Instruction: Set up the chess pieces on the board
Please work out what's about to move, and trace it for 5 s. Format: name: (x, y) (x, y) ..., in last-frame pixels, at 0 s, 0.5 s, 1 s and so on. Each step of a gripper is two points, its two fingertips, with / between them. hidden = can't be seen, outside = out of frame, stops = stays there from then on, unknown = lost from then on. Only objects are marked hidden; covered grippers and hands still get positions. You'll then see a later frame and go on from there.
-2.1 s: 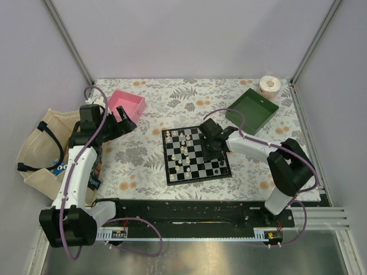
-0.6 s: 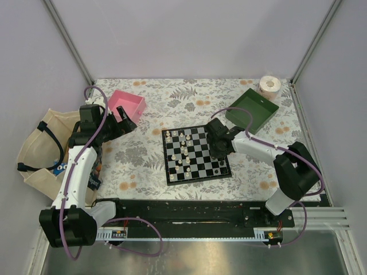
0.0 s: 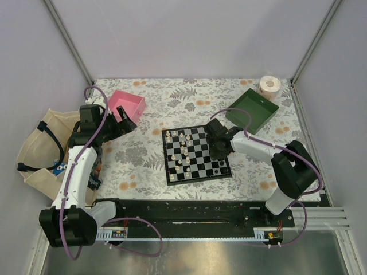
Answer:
black pawn: (204, 165) (204, 165) (204, 165) (204, 165) (204, 165) (210, 164) (215, 164) stops
robot's right gripper: (214, 158)/(215, 158) (211, 157)/(216, 156) (203, 161)/(211, 160) (199, 167)/(206, 165) (203, 164)/(203, 164) (211, 162)/(211, 162) (216, 164)/(216, 164) (215, 164)/(218, 163) (206, 155)/(213, 154) (188, 152)/(197, 150) (183, 157)/(192, 154)

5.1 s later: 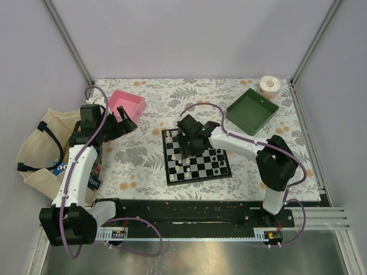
tall white chess piece: (188, 160) (188, 160) (188, 159) (186, 155) (176, 150) (171, 150) (170, 151) (172, 153) (173, 154) (173, 156) (171, 159)
robot's right gripper: (183, 157)/(192, 155) (184, 158)/(191, 156) (186, 158)/(188, 157) (185, 153)/(187, 153) (171, 147)/(173, 146) (168, 147)/(170, 146) (168, 148)/(170, 147) (169, 151)/(171, 150) (172, 152)/(174, 152) (172, 154)/(174, 153) (170, 158)/(172, 157)

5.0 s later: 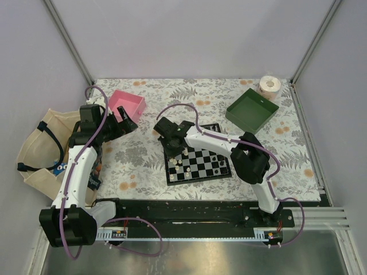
robot's right gripper: (170, 158)/(172, 157) (169, 154)/(170, 153) (169, 155)/(171, 155) (167, 155)/(173, 153) (169, 151)/(176, 148) (184, 146)/(191, 144) (183, 148)/(190, 146) (182, 148)/(189, 146) (180, 145)/(189, 143) (180, 148)/(188, 146) (182, 151)/(189, 149)

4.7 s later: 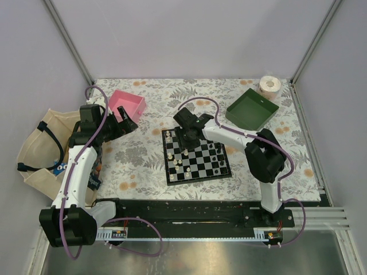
tall white chess piece: (186, 152) (186, 152) (186, 152) (185, 151) (181, 149) (173, 145) (171, 149) stops
robot's right gripper: (181, 150)/(189, 148) (182, 151)/(189, 149) (184, 152)/(188, 151) (185, 150)/(187, 149) (182, 148)/(183, 148) (173, 144)/(174, 143) (171, 147)/(172, 147) (170, 149)/(171, 148) (170, 150)/(172, 149) (169, 150)/(173, 148) (171, 145)/(176, 143)

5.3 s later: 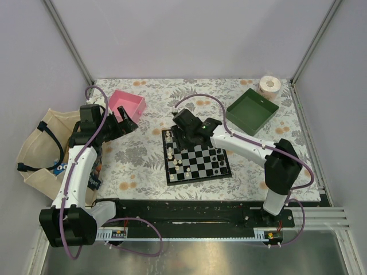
robot's right gripper: (178, 147)/(186, 144) (174, 152)/(182, 149) (172, 161)/(179, 158) (173, 161)/(178, 158) (175, 161)/(176, 160) (173, 162)/(174, 161) (172, 162)/(173, 161) (171, 161)/(172, 161) (170, 163)/(174, 160) (173, 161)/(178, 158) (175, 163)/(180, 161)

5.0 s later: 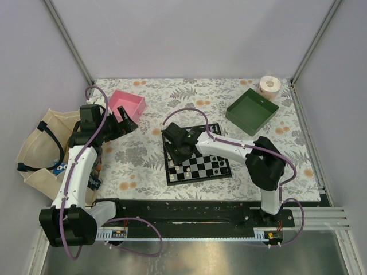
robot's right gripper: (175, 164)/(180, 161) (175, 166)/(180, 164) (176, 167)/(177, 167) (173, 167)/(174, 166) (172, 168)/(173, 167) (171, 169)/(175, 167) (173, 156)/(180, 153) (184, 143)/(192, 141) (184, 136)/(192, 134) stops

